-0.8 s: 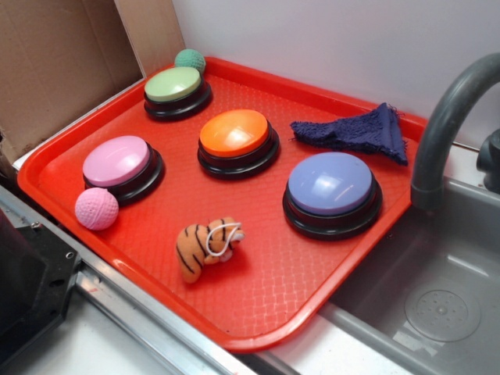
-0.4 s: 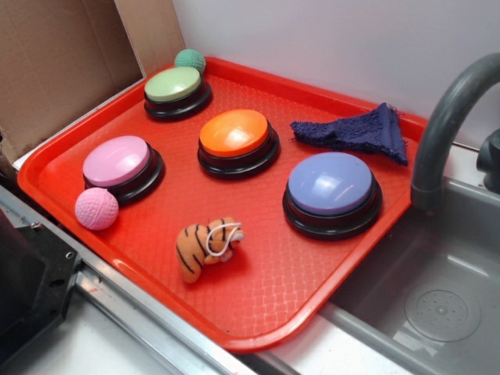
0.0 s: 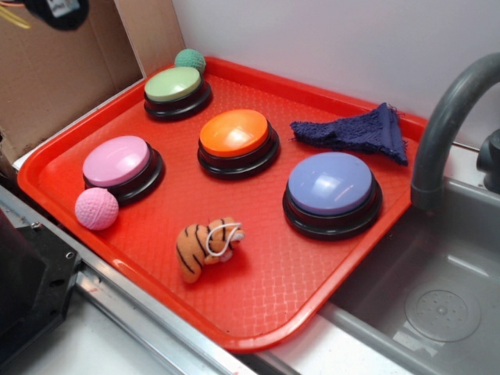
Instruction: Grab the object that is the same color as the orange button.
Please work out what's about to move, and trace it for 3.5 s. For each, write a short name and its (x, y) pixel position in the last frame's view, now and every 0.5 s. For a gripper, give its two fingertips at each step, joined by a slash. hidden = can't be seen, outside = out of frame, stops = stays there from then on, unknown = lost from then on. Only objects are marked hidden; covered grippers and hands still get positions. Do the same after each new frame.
orange striped plush tiger: (207, 247) (207, 247) (207, 247) (207, 247) (208, 247) (210, 248) (109, 172) (8, 95)
robot's right gripper: (40, 4)/(67, 24) (90, 63)/(82, 105) (163, 143)/(155, 186) (214, 204)/(208, 249) (209, 228)/(206, 277) (216, 254)/(215, 293) (163, 209)/(167, 236) outside

